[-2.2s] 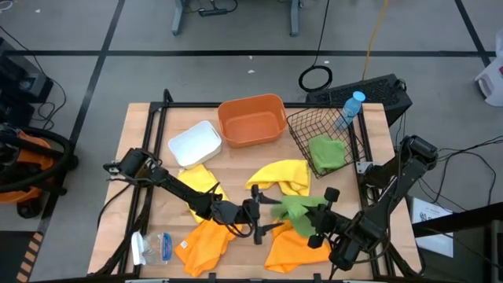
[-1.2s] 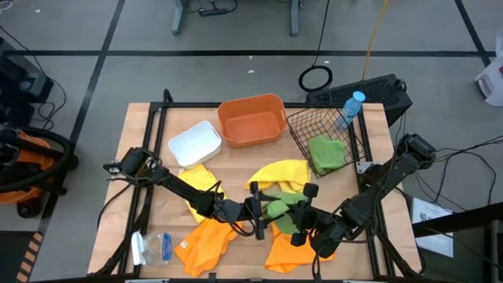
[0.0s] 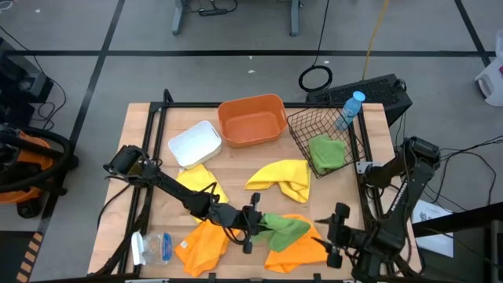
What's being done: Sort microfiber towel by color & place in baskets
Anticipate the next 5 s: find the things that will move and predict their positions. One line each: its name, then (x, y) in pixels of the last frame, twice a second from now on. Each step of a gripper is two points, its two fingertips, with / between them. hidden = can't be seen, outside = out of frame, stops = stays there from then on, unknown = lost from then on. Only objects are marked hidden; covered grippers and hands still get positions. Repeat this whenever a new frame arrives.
green towel: (282, 231) (281, 226) (277, 222) (272, 222) (274, 217) (294, 191) (314, 165) (319, 146) (319, 128) (316, 123) (310, 135)
robot's left gripper: (278, 228)/(278, 228) (280, 219)/(280, 219) (280, 224)/(280, 224) (280, 225)/(280, 226) (278, 227)/(277, 230) (268, 210)/(266, 226) (260, 201)/(260, 217) (261, 202)/(261, 218) (262, 202)/(262, 218) (262, 205)/(261, 221) (262, 206)/(261, 223)
robot's right gripper: (312, 236)/(315, 222) (295, 244)/(300, 226) (281, 229)/(290, 207) (272, 232)/(276, 211) (275, 228)/(275, 227) (294, 226)/(294, 225) (320, 180)/(320, 179) (338, 139)/(339, 139) (338, 131)/(338, 131) (328, 131)/(328, 131) (325, 140)/(332, 133)

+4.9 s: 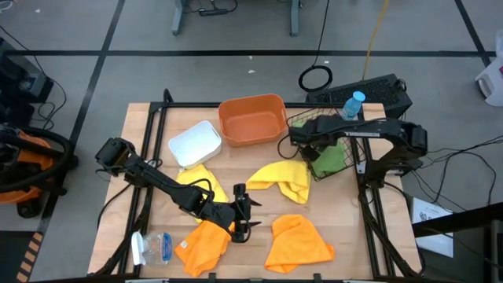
green towel: (310, 133) (310, 140) (310, 145) (311, 146) stops
robot's right gripper: (324, 140)/(329, 134) (331, 149)/(341, 139) (327, 150)/(330, 146) (322, 160)/(322, 160) (327, 160)/(328, 160) (317, 154)/(317, 154) (316, 157)/(316, 157) (317, 156)/(317, 156) (317, 156)/(317, 156) (323, 152)/(323, 152) (315, 170)/(315, 170)

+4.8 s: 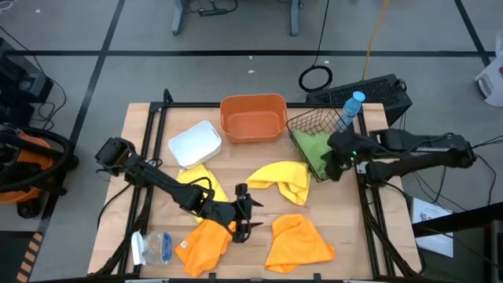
yellow towel: (283, 179) (283, 179) (283, 179) (283, 179) (283, 180) (284, 181) (279, 185) (275, 190) (270, 196) stops
robot's left gripper: (264, 206)/(263, 223) (258, 199)/(259, 215) (261, 179)/(266, 193) (276, 176)/(282, 192) (278, 170)/(285, 186) (277, 180)/(278, 181) (276, 182)/(277, 183) (270, 184)/(270, 184) (274, 197)/(274, 198) (280, 204)/(280, 205) (281, 202)/(281, 204)
robot's right gripper: (321, 158)/(321, 158) (306, 188)/(306, 188) (297, 209)/(297, 209) (296, 207)/(296, 207) (298, 210)/(298, 210) (297, 210)/(297, 210) (298, 213)/(298, 212) (296, 220)/(298, 206) (290, 203)/(297, 185) (281, 213)/(284, 193) (281, 205)/(281, 203)

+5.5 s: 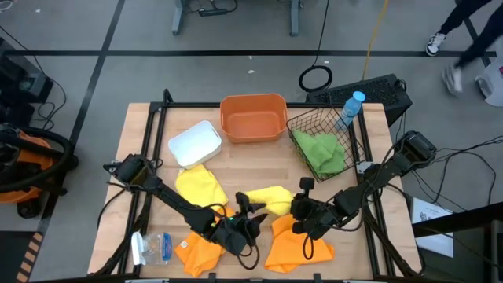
yellow towel: (270, 200) (275, 192) (276, 191) (277, 191) (269, 187) (260, 182) (248, 173) (227, 151) (233, 135) (256, 123) (257, 121)
robot's left gripper: (266, 204)/(268, 213) (269, 203)/(275, 220) (273, 195)/(281, 216) (278, 184)/(285, 202) (281, 194)/(282, 195) (273, 189)/(274, 191) (250, 175)/(250, 176) (223, 150)/(224, 151) (226, 137)/(227, 138) (249, 120)/(250, 122) (250, 110)/(250, 111)
robot's right gripper: (283, 199)/(283, 198) (285, 194)/(285, 194) (285, 194)/(285, 194) (284, 195)/(284, 195) (284, 200)/(284, 198) (286, 211)/(287, 201) (286, 215)/(288, 202) (281, 212)/(284, 199) (273, 202)/(277, 189) stops

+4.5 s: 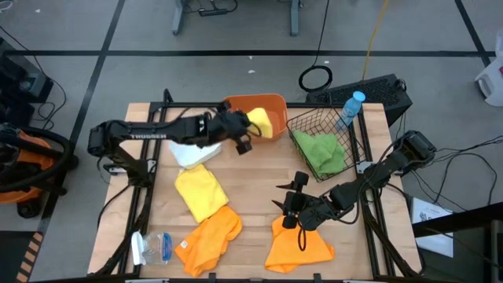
robot's left gripper: (249, 120)/(250, 122) (250, 110)/(250, 111) (252, 114)/(253, 115) (248, 115)/(249, 116) (244, 115)/(248, 120) (240, 113)/(248, 121) (244, 114)/(250, 123) (245, 119)/(247, 121) (240, 119)/(242, 122) (222, 168)/(223, 172) (214, 187)/(220, 199)

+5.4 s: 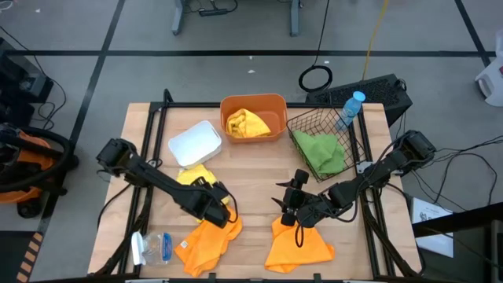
yellow towel: (201, 193) (201, 192) (204, 184) (233, 180) (245, 206) (252, 220) (254, 219) (256, 214) (259, 212) (260, 218) (261, 224)
robot's left gripper: (214, 191)/(223, 205) (217, 193)/(225, 204) (224, 195)/(225, 196) (239, 190)/(239, 191) (247, 211)/(247, 212) (248, 222)/(247, 223) (249, 233)/(249, 234) (259, 229)/(259, 233) (252, 219)/(254, 238) (261, 210)/(261, 228) (259, 222)/(259, 223)
robot's right gripper: (272, 197)/(276, 184) (272, 197)/(276, 184) (272, 198)/(276, 185) (269, 204)/(273, 191) (267, 222)/(268, 202) (256, 224)/(258, 206) (258, 214)/(258, 212) (257, 209)/(257, 209) (260, 210)/(260, 210) (260, 222)/(260, 221) (268, 224)/(268, 219)

